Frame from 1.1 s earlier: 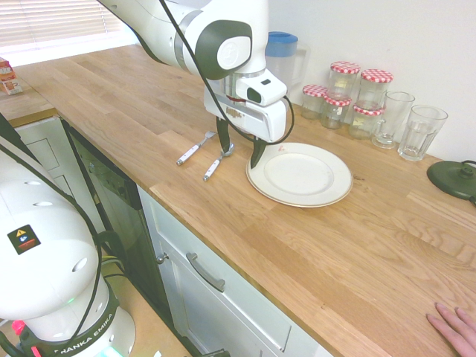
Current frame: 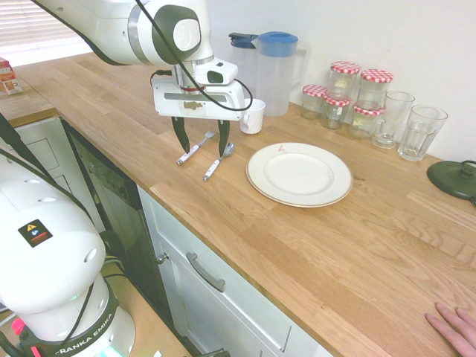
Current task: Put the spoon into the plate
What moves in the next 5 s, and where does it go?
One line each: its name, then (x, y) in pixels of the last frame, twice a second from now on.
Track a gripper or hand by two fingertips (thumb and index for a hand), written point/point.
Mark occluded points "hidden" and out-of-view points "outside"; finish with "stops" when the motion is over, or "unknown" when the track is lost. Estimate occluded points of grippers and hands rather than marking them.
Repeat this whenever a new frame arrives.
white-handled spoon: (219, 161) (219, 161) (219, 161) (219, 161) (219, 161) (221, 149) (224, 135) (230, 123) (273, 143) (291, 157) (301, 169)
robot gripper: (187, 153)/(222, 157) (191, 159)/(223, 164) (195, 165)/(225, 171) (197, 165)/(225, 172) (200, 166)/(221, 171) (206, 155)/(221, 158) (212, 141)/(223, 144) (220, 130)/(227, 132) (262, 149)/(268, 152) (281, 161)/(288, 165) (292, 171)/(300, 176)
human hand: (462, 356)/(426, 316) (462, 356)/(427, 317) (463, 356)/(428, 317) (463, 356)/(428, 319) (463, 356)/(428, 320) (464, 356)/(429, 320) (464, 356)/(429, 320) (465, 356)/(431, 322) (473, 356)/(451, 338) (475, 356)/(457, 342) (475, 356)/(457, 342)

